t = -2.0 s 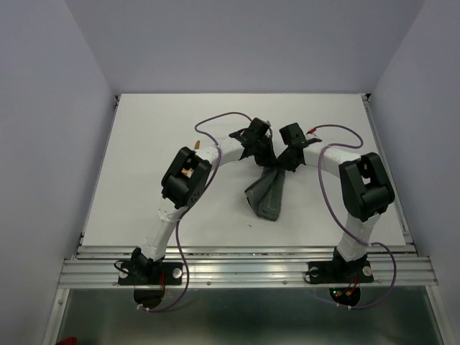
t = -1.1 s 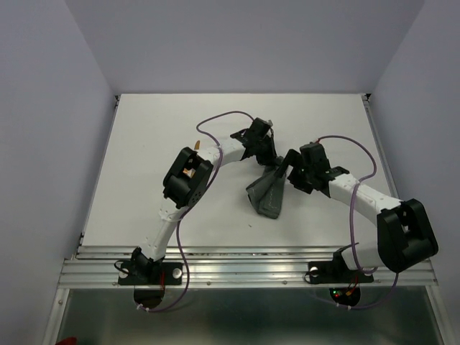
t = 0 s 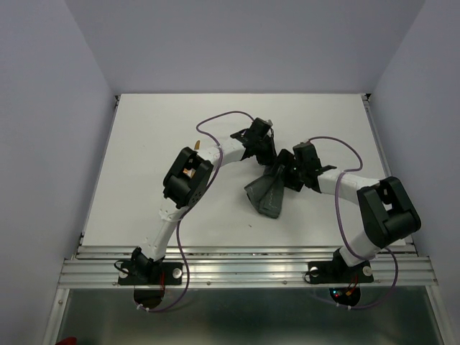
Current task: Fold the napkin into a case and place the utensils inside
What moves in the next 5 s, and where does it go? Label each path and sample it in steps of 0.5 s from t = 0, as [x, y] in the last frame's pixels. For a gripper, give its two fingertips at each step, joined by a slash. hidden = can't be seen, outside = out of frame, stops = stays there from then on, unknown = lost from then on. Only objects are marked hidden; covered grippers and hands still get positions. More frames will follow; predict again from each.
robot's left gripper: [279, 164]/[279, 164] [279, 164]/[279, 164] [278, 164]/[278, 164] [267, 158]/[281, 156] [259, 155]/[279, 154] [245, 167]/[245, 167] [251, 178]/[251, 178] [263, 181]/[263, 181] [263, 179]/[263, 179] [237, 181]/[237, 181] [254, 190]/[254, 190]
robot's right gripper: [266, 173]/[282, 183] [269, 176]/[281, 184] [274, 182]/[277, 184] [275, 183]/[276, 184] [274, 183]/[275, 183] [274, 183]/[275, 183] [274, 183]/[275, 184] [273, 182]/[275, 184] [272, 181]/[275, 185] [273, 184]/[274, 184] [270, 181]/[274, 185]

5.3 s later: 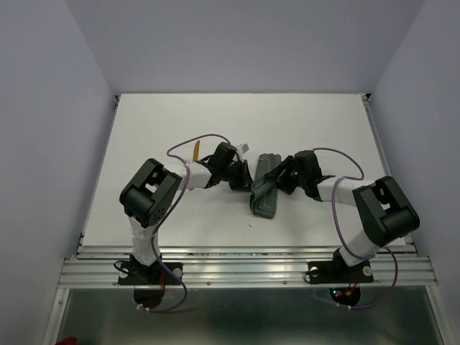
robot's left gripper: [257, 190]/[257, 190] [262, 191]/[262, 191] [265, 190]/[265, 190] [268, 194]/[268, 194] [268, 206]/[268, 206] [270, 216]/[270, 216] [267, 195]/[267, 195] [266, 205]/[266, 205] [265, 207]/[265, 207] [265, 206]/[265, 206] [266, 194]/[266, 194]
robot's right gripper: [267, 176]/[275, 184] [267, 175]/[279, 187] [269, 178]/[279, 188] [273, 185]/[276, 187] [274, 186]/[274, 186] [275, 186]/[275, 187] [275, 186]/[276, 187] [275, 186]/[276, 187] [272, 182]/[285, 191] [272, 197]/[277, 201] [272, 200]/[272, 201]

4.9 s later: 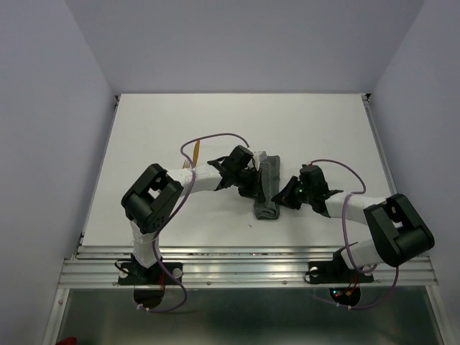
dark grey cloth napkin: [267, 188] [262, 190] [262, 190] [263, 190] [264, 190] [264, 190] [264, 190] [265, 190] [259, 189] [254, 189] [254, 189]
robot's left gripper: [265, 199]/[265, 199] [275, 166]/[275, 166] [274, 167]/[274, 167] [278, 166]/[278, 166] [278, 166]/[278, 166] [278, 166]/[278, 166] [277, 163]/[277, 163] [276, 149]/[276, 149] [255, 158]/[255, 158] [246, 155]/[259, 158] [264, 165]/[279, 171]
robot's right gripper: [272, 200]/[273, 200] [267, 203]/[268, 203] [267, 203]/[267, 203] [268, 200]/[275, 206] [276, 206]/[276, 206] [267, 213]/[267, 213] [267, 211]/[267, 211] [279, 205]/[280, 205] [269, 212]/[269, 212] [274, 205]/[276, 206] [308, 193]/[314, 198]

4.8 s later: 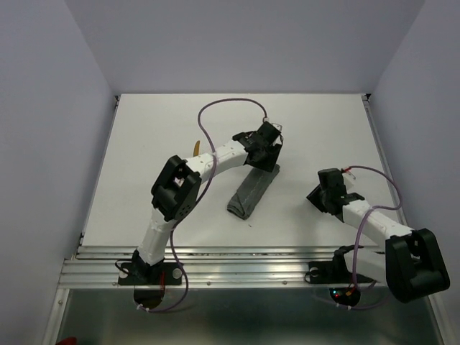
robot's left gripper: [256, 164]/[270, 169] [268, 167]/[280, 173] [270, 170]/[273, 172] [271, 171]/[276, 173] [272, 171]/[276, 173] [274, 167]/[278, 169] [269, 169]/[277, 173] [271, 170]/[277, 173] [274, 171]/[274, 171] [268, 162]/[268, 162] [272, 162]/[272, 162]
robot's right gripper: [308, 197]/[313, 201] [307, 191]/[314, 197] [306, 192]/[313, 197] [306, 192]/[312, 197] [304, 192]/[310, 197] [303, 193]/[309, 198] [303, 193]/[309, 198] [303, 193]/[309, 198] [303, 189]/[309, 193] [284, 174]/[290, 177] [278, 173]/[285, 175]

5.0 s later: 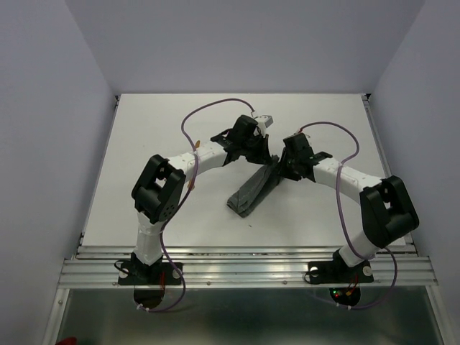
robot's left gripper: [272, 162]/[272, 162] [271, 165]/[271, 165] [272, 168]/[272, 168] [274, 174]/[274, 174] [276, 177]/[276, 177] [273, 177]/[276, 178] [270, 168]/[275, 169] [270, 169]/[270, 169] [277, 171]/[277, 171] [279, 175]/[279, 175] [280, 176]/[280, 176]

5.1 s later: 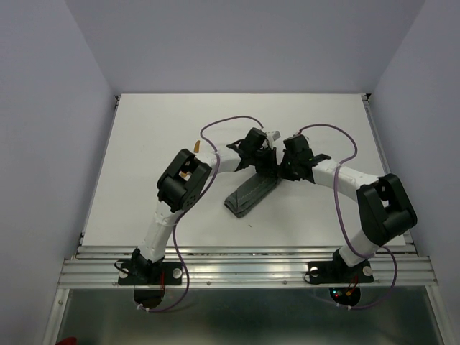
robot's left gripper: [281, 177]/[281, 177] [279, 179]/[279, 179] [275, 174]/[275, 174] [281, 177]/[281, 177] [281, 177]/[281, 177] [273, 178]/[273, 178] [270, 179]/[270, 179] [270, 179]/[270, 179] [270, 179]/[270, 179] [269, 176]/[269, 176] [266, 169]/[266, 169]

